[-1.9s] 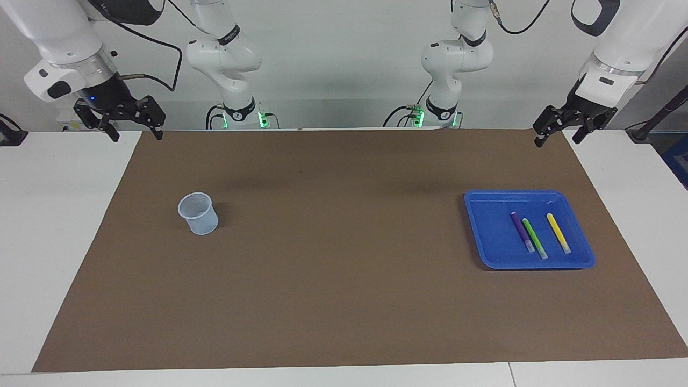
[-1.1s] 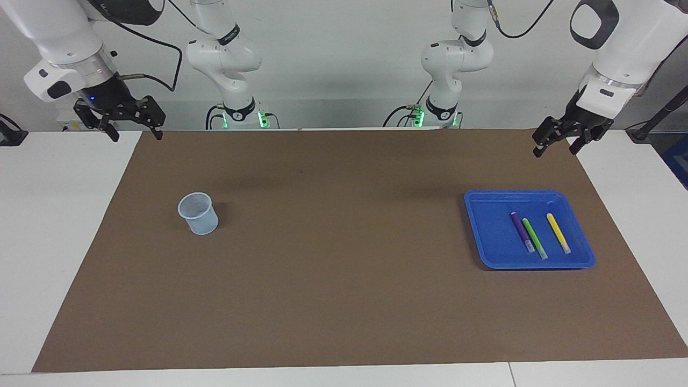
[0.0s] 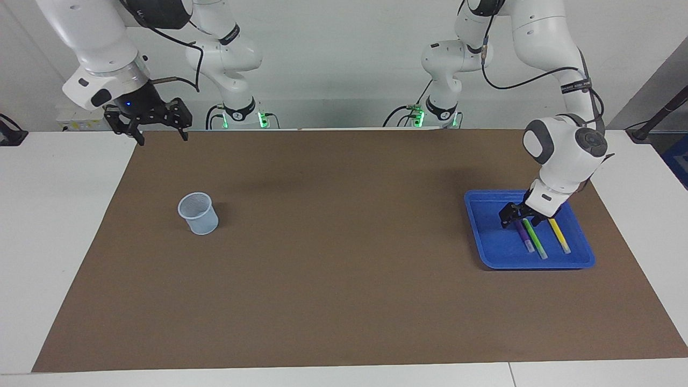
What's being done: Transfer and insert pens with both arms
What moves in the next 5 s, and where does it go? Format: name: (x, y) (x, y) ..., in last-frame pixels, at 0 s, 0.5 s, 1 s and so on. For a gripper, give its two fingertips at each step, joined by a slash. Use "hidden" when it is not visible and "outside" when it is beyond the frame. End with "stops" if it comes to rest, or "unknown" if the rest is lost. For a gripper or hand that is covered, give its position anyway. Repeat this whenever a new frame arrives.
purple pen: (522, 232) (522, 232) (522, 232) (522, 232) (518, 232) (518, 228) (521, 226) (520, 226) (516, 225) (513, 220) (501, 215)
robot's left gripper: (506, 226)/(534, 223) (500, 231)/(528, 230) (501, 231)/(529, 231) (499, 232)/(526, 232) (509, 232)/(515, 232) (514, 226)/(517, 226) (516, 225)/(519, 225) (514, 226)/(516, 225) (508, 227)/(510, 226) (506, 224)/(508, 223) (490, 218)/(492, 217)
robot's right gripper: (140, 142)/(181, 138) (174, 146)/(212, 140) (168, 152)/(205, 147) (155, 142)/(193, 140) (152, 146)/(191, 144) (167, 146)/(206, 141) (207, 142)/(243, 135) (254, 142)/(286, 132) (285, 146)/(314, 137) (304, 157)/(331, 148) (333, 169)/(357, 163)

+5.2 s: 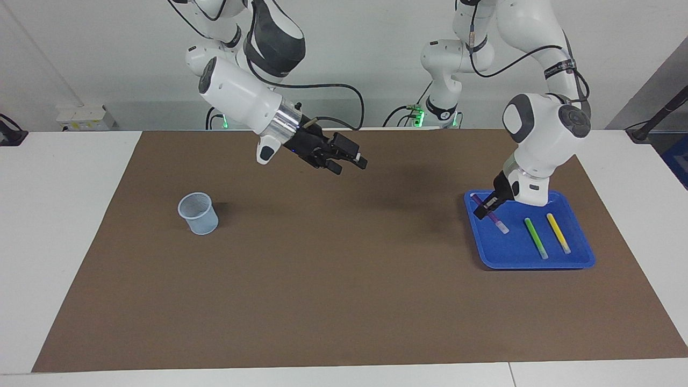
purple pen: (489, 214) (458, 193) (444, 178) (434, 171) (425, 167) (422, 165) (422, 164) (423, 164) (423, 165) (423, 165) (410, 170)
robot's left gripper: (474, 214)/(476, 213) (446, 196)/(448, 194) (441, 185)/(442, 183) (426, 179)/(427, 177) (419, 176)/(420, 173) (415, 173)/(415, 171) (415, 173)/(415, 171) (416, 173)/(416, 171) (416, 174)/(416, 171) (416, 174)/(416, 172) (418, 177)/(419, 163)
robot's right gripper: (345, 172)/(368, 167) (344, 171)/(372, 162) (362, 168)/(391, 156) (367, 167)/(396, 154) (374, 165)/(404, 150) (386, 161)/(414, 146) (389, 162)/(411, 151) (395, 161)/(407, 155) stops

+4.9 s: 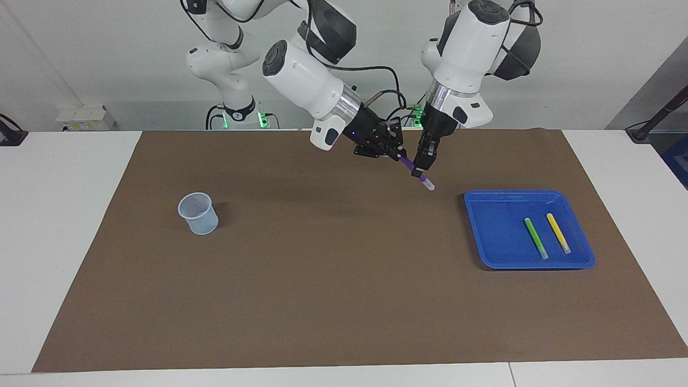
purple pen: (414, 169) (395, 176) (362, 185) (307, 180) (281, 180) (227, 183) (205, 186) (195, 186) (193, 187) stops
robot's left gripper: (417, 177)/(418, 165) (426, 177)/(430, 155) (494, 182)/(493, 156) (560, 177)/(547, 152) (572, 180)/(576, 160) (554, 208)/(578, 197) (537, 225)/(565, 221) (532, 235)/(557, 232) (529, 238)/(552, 235) (527, 239)/(549, 237) (533, 238)/(539, 238)
robot's right gripper: (398, 158)/(404, 155) (386, 164)/(392, 161) (346, 175)/(353, 173) (297, 168)/(304, 167) (258, 175)/(265, 174) (221, 172)/(228, 171) (198, 177)/(206, 175) (187, 176)/(195, 175) (182, 176)/(189, 174) stops

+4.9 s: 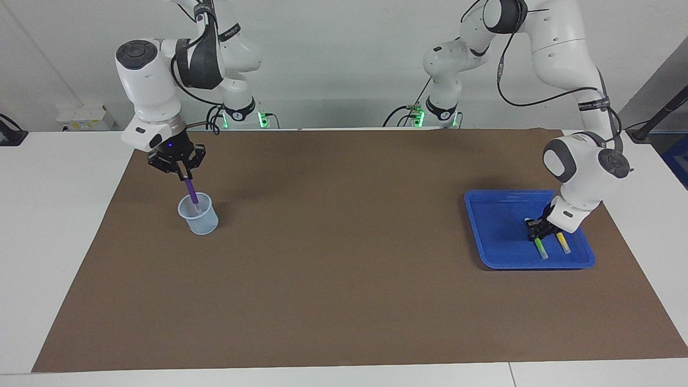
purple pen: (191, 190) (194, 199) (197, 205) (202, 208) (205, 208) (201, 207) (197, 214) stops
green pen: (536, 239) (539, 233) (539, 212) (506, 183) (451, 168) (411, 171) (372, 177) (360, 173) (339, 160) (334, 151) (335, 149)
robot's left gripper: (531, 239)/(540, 238) (536, 233)/(541, 233) (540, 215)/(545, 213) (506, 184)/(509, 180) (451, 172)/(452, 167) (412, 174)/(413, 169) (369, 183)/(367, 179) (360, 179)/(358, 174) (338, 166)/(338, 161) (332, 153)/(331, 148) (333, 154)/(333, 150)
robot's right gripper: (183, 179)/(190, 177) (185, 185)/(191, 184) (186, 191)/(193, 189) (172, 190)/(205, 183) (191, 172)/(225, 164) (246, 163)/(275, 148) (278, 155)/(304, 136) (302, 151)/(329, 131) (310, 158)/(335, 139) (315, 159)/(336, 144) (322, 157)/(337, 146)

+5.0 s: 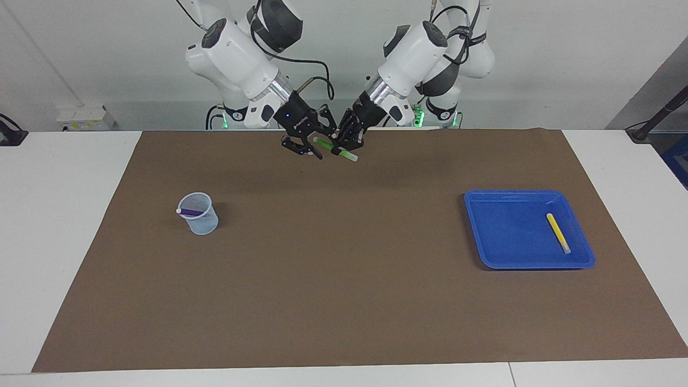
green pen: (335, 149) (337, 150) (338, 151) (337, 151) (321, 153) (299, 159) (270, 164) (215, 170) (190, 176) (181, 180) (186, 191)
robot's left gripper: (333, 154)/(333, 150) (335, 155)/(335, 151) (337, 157)/(336, 152) (336, 156)/(335, 152) (343, 163)/(339, 150) (413, 192)/(393, 168) (521, 207)/(484, 187) (549, 204)/(516, 185) (562, 200)/(545, 183) (559, 215)/(568, 198) (566, 231)/(590, 220)
robot's right gripper: (323, 157)/(337, 146) (324, 157)/(339, 146) (330, 154)/(337, 149) (329, 153)/(336, 148) (313, 155)/(320, 151) (298, 160)/(305, 157) (253, 167)/(261, 165) (209, 171)/(218, 170) (180, 177)/(188, 176) (175, 183)/(184, 181) (178, 188)/(186, 187)

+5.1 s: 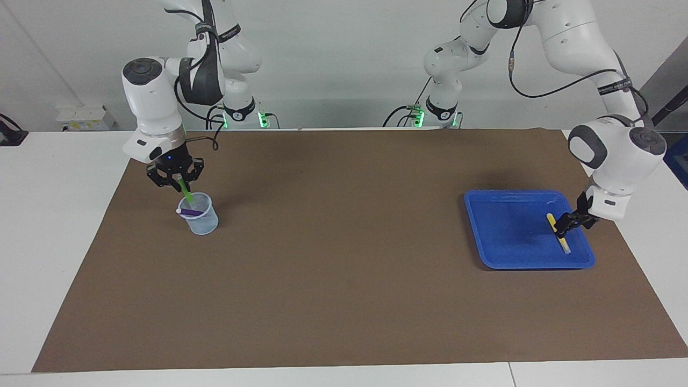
green pen: (187, 193) (190, 206) (190, 209) stops
yellow pen: (558, 233) (558, 233) (557, 233) (550, 234) (543, 233) (529, 228) (491, 213) (430, 199) (381, 190) (350, 174) (334, 157)
robot's left gripper: (561, 236)/(586, 227) (542, 243)/(568, 238) (542, 243)/(563, 239) (548, 241)/(553, 240) (546, 238)/(550, 237) (530, 237)/(533, 234) (491, 216)/(492, 212) (434, 207)/(434, 203) (382, 196)/(381, 191) (349, 176)/(349, 172) (338, 164)/(338, 160)
robot's right gripper: (179, 191)/(188, 190) (183, 205)/(190, 204) (178, 207)/(196, 204) (171, 201)/(205, 195) (171, 187)/(205, 180) (190, 171)/(223, 163) (237, 164)/(266, 150) (268, 158)/(294, 140) (296, 154)/(323, 135) (306, 162)/(333, 144) (316, 164)/(338, 149)

